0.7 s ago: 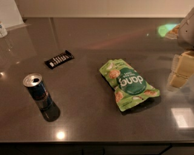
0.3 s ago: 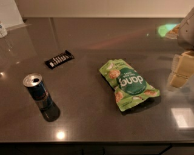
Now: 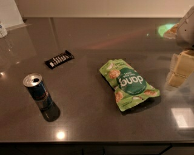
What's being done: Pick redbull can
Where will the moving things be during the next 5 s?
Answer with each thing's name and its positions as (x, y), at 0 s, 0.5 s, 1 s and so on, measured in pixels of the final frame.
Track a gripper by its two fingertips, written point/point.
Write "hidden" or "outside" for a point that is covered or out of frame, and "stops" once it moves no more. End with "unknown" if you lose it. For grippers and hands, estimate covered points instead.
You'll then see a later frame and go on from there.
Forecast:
robot gripper: (164, 35)/(169, 89) (144, 40)/(148, 91) (123, 45)/(127, 94) (103, 50)/(107, 98) (83, 54)/(86, 102) (69, 57)/(70, 105) (60, 59)/(58, 108) (52, 61)/(49, 110) (45, 62)/(41, 111) (39, 65)/(34, 110) (35, 72)/(30, 100)

